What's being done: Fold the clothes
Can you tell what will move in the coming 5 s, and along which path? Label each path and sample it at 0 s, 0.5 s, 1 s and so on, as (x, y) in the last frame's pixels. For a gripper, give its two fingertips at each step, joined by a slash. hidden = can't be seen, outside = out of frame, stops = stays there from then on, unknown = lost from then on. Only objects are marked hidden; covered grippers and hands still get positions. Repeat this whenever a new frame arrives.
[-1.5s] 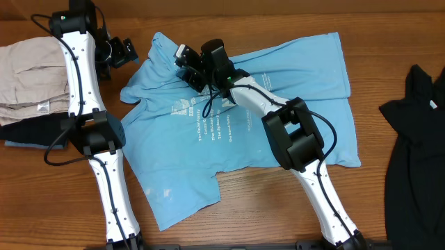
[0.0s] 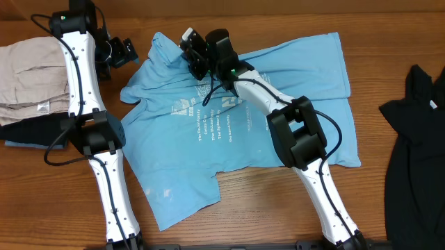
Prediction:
robot's left gripper: (112, 77)/(138, 61) (112, 77)/(138, 61) (112, 77)/(138, 61) (110, 61)/(135, 45) (107, 24)/(146, 14) (150, 104)/(188, 103) (127, 125)/(160, 115) (125, 131)/(159, 120) (146, 190)/(176, 181) (157, 222)/(184, 209) (157, 226)/(186, 207)
robot's right gripper: (186, 59)/(186, 59) (206, 28)/(206, 28) (224, 26)/(246, 18) (346, 48)/(382, 59) (373, 88)/(410, 110) (345, 149)/(368, 172) (342, 145)/(356, 167) (355, 155)/(355, 156) stops

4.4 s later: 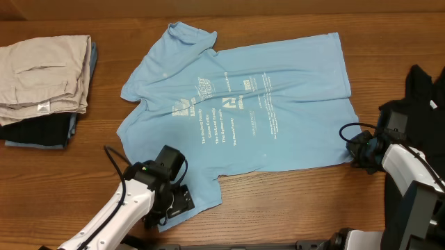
light blue t-shirt: (228, 117) (228, 117) (228, 117) (230, 116) (230, 119) (233, 107) (235, 97) stops
robot's left gripper: (159, 219)/(187, 206) (155, 228)/(184, 209) (173, 215)/(173, 215) (165, 192)/(165, 192) (159, 218)/(159, 218) (153, 181)/(153, 181) (150, 117)/(150, 117) (152, 111)/(152, 111) (127, 90)/(160, 86) (166, 152)/(166, 152) (161, 147)/(161, 147)
robot's right gripper: (356, 152)/(357, 153) (355, 152)/(356, 154) (355, 153)/(355, 153) (367, 146)/(367, 146) (372, 150)/(372, 150) (378, 132)/(378, 132) (358, 102)/(358, 102) (350, 89)/(350, 89) (334, 70)/(361, 83) (341, 114)/(341, 114) (338, 116)/(338, 116)

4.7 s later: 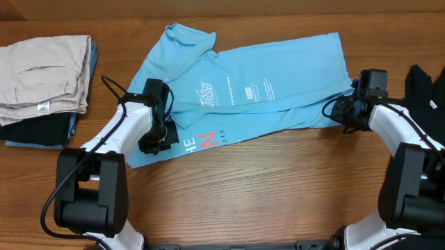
robot's left gripper: (164, 148)/(164, 148) (160, 150)/(160, 150) (135, 172)/(135, 172) (135, 136)/(137, 135) (120, 139)/(153, 125) stops
robot's right gripper: (339, 115)/(339, 115) (339, 120)/(339, 120) (346, 131)/(346, 131) (275, 114)/(277, 113) (224, 124)/(225, 122) (219, 126)/(220, 124) (238, 93)/(240, 92) (261, 126)/(263, 126) (261, 114)/(262, 113) (294, 100)/(299, 100) (323, 102)/(337, 108)

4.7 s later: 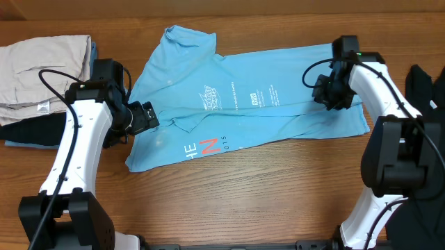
robot's left gripper: (120, 139)/(153, 125) (120, 139)/(153, 125) (120, 139)/(153, 125) (120, 139)/(153, 125) (120, 139)/(153, 125) (120, 139)/(153, 124) (120, 139)/(153, 124) (120, 139)/(153, 124) (120, 139)/(153, 124) (120, 134)/(152, 119) (123, 116)/(149, 107)
robot's right gripper: (318, 102)/(326, 105) (324, 101)/(336, 107) (324, 104)/(334, 111) (326, 96)/(328, 98) (325, 78)/(329, 81) (313, 69)/(322, 73) (290, 101)/(299, 110) (287, 92)/(294, 100) (283, 78)/(293, 82) (328, 79)/(352, 88) (336, 80)/(366, 93)

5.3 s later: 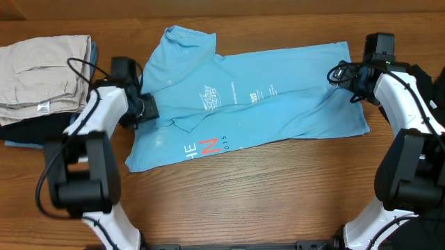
light blue t-shirt: (239, 102) (229, 103) (229, 103) (229, 104) (233, 106) stops
robot's left gripper: (136, 120)/(153, 114) (133, 122)/(136, 121) (124, 94)/(154, 82) (125, 94)/(155, 81) (122, 97)/(153, 85) (123, 84)/(153, 70) (73, 93)/(101, 68) (56, 96)/(87, 73) stops
robot's right gripper: (336, 80)/(366, 93) (336, 80)/(366, 93) (327, 91)/(356, 104) (340, 126)/(340, 126) (355, 150)/(355, 150) (354, 102)/(365, 107) (214, 104)/(221, 96) (167, 126)/(173, 114) (174, 134)/(180, 125) (180, 133)/(181, 131) (177, 128)/(177, 128)

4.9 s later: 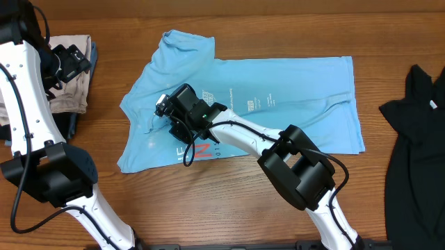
robot's left gripper: (56, 96)/(87, 73) (56, 96)/(87, 73) (56, 96)/(87, 73) (56, 96)/(87, 73) (56, 96)/(87, 73) (56, 96)/(87, 73) (57, 90)/(84, 68) (139, 119)/(157, 113) (149, 128)/(162, 123) (156, 130)/(159, 129) (153, 103)/(154, 103)
robot's right gripper: (177, 128)/(177, 128) (175, 127)/(176, 125) (184, 101)/(186, 99) (179, 98)/(188, 88) (176, 132)/(176, 132) (173, 124)/(174, 123) (298, 53)/(329, 56) (312, 50)/(344, 56) stops

